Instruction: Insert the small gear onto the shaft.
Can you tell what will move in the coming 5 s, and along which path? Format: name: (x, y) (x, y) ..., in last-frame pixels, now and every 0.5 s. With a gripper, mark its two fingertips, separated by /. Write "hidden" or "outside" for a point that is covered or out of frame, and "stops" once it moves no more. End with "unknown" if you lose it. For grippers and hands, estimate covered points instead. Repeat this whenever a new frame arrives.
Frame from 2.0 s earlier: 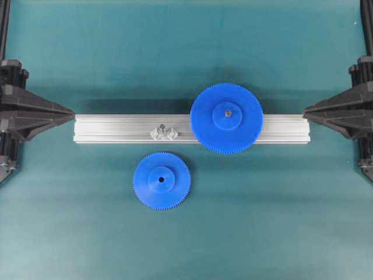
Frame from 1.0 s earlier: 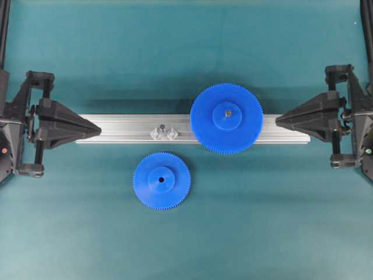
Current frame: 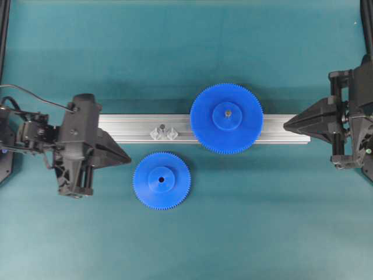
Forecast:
robot's left gripper: (126, 159)/(126, 162) (146, 165)/(145, 168) (161, 171)/(161, 173) (162, 174)/(162, 176) (161, 175)/(161, 177) (163, 176)/(163, 179) (163, 177)/(163, 180) (165, 179)/(164, 181) (164, 172)/(162, 189) (167, 163)/(164, 200) (164, 163)/(162, 200)
robot's right gripper: (285, 128)/(285, 125) (286, 129)/(286, 126) (289, 129)/(289, 126) (289, 129)/(289, 126) (290, 130)/(290, 127) (292, 130)/(292, 128) (296, 131)/(296, 128) stops

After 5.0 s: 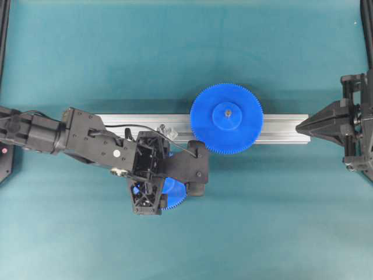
small blue gear: (161, 181) (161, 181) (161, 181) (161, 181) (163, 181) (161, 182) (155, 180) (161, 176) (166, 163) (166, 150) (164, 138)
robot's left gripper: (164, 163)/(162, 200) (163, 164)/(161, 201) (163, 163)/(162, 200) (163, 164)/(161, 200) (164, 168)/(164, 196) (163, 168)/(164, 196) (158, 164)/(156, 194) (163, 155)/(160, 187) (167, 142)/(165, 175) (169, 124)/(167, 157) (165, 117)/(163, 149)

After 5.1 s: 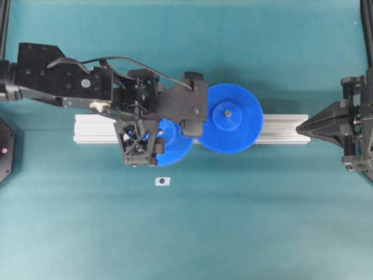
small blue gear: (163, 136) (165, 133) stops
robot's left gripper: (163, 115)/(162, 147) (164, 113)/(164, 145) (163, 111)/(164, 141) (162, 112)/(163, 142) (158, 110)/(160, 139) (158, 110)/(159, 139) (158, 110)/(159, 139) (158, 110)/(159, 139) (158, 109)/(160, 139) (162, 99)/(165, 135) (162, 99)/(164, 135)

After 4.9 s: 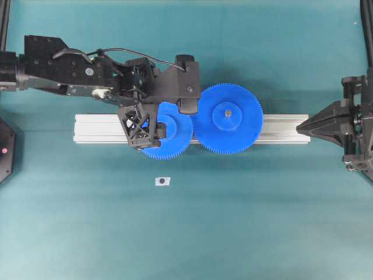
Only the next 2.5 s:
robot's left gripper: (162, 99)/(164, 135) (162, 94)/(164, 131) (160, 89)/(163, 127) (160, 91)/(162, 130) (160, 96)/(163, 136) (160, 97)/(163, 136)

